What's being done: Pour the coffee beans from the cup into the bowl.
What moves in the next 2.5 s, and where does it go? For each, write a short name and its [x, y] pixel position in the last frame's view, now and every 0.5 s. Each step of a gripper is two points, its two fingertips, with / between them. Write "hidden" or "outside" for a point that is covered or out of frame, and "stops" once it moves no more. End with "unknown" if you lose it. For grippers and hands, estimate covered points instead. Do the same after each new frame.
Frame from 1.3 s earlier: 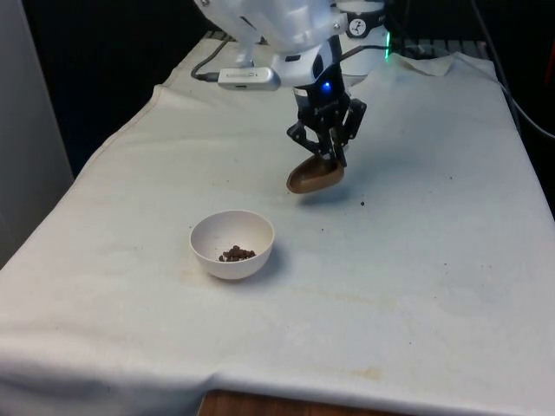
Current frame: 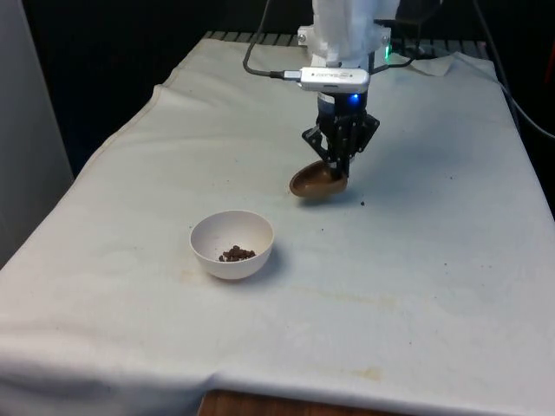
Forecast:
brown wooden cup: [320, 179] [322, 181] [323, 185] [325, 195] stops
black robot gripper: [336, 179]/[345, 178] [338, 181]/[347, 180] [335, 182]/[351, 179] [321, 177]/[365, 169] [320, 163]/[367, 155] [319, 152]/[369, 144]

